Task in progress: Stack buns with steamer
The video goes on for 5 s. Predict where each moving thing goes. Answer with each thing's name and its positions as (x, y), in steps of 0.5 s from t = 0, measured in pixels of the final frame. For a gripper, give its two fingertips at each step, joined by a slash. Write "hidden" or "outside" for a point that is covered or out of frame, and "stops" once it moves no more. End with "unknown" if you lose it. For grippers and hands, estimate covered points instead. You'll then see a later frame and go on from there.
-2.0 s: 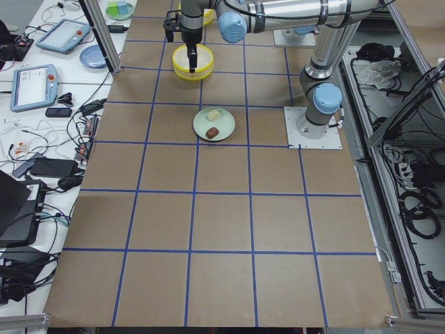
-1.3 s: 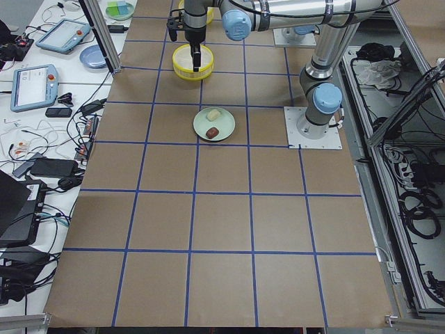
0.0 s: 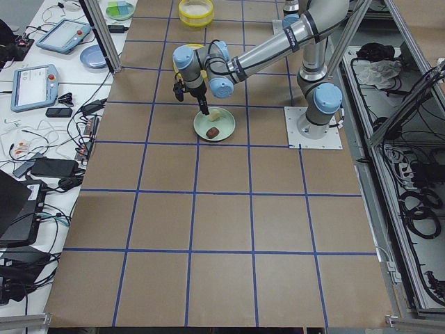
pale yellow bun: (213, 115) (213, 115) (213, 115) (200, 98) (184, 76) (178, 64) (185, 62) hidden hidden hidden hidden
yellow steamer tier: (196, 12) (196, 12) (196, 12) (196, 12) (196, 12) (196, 12) (196, 12) (196, 9) (195, 5) (193, 11) (190, 28)
right gripper: (207, 115)/(207, 111) (210, 120)/(211, 112) (211, 118)/(211, 113) (199, 101)/(200, 96) (184, 78)/(185, 73) (179, 66)/(181, 61) (185, 63)/(186, 58) (187, 66)/(188, 60) (187, 69)/(188, 64) (192, 83)/(193, 78) (202, 107)/(202, 102)

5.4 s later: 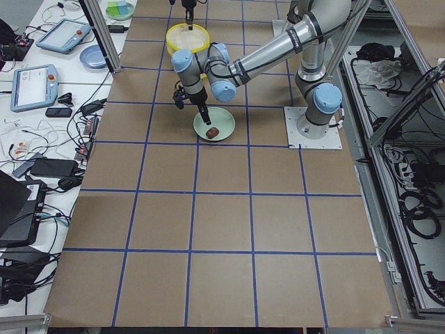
brown bun: (212, 132) (212, 132) (212, 132) (205, 125) (196, 115) (188, 104) (184, 86) (181, 68) (178, 51) (180, 48) (183, 45)
yellow steamer tier: (188, 40) (189, 44) (190, 48) (191, 50) stops
right gripper: (209, 125)/(209, 120) (209, 130)/(211, 125) (210, 135)/(214, 129) (204, 128)/(208, 123) (195, 118)/(199, 113) (187, 106)/(192, 101) (183, 88)/(188, 83) (179, 71)/(185, 66) (176, 55)/(182, 49) (178, 51)/(184, 46) (180, 48)/(187, 44)

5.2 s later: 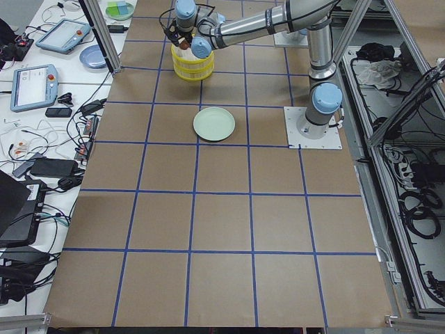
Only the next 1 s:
right gripper: (181, 47)/(188, 42) (184, 61)/(188, 56) (186, 70)/(188, 65)

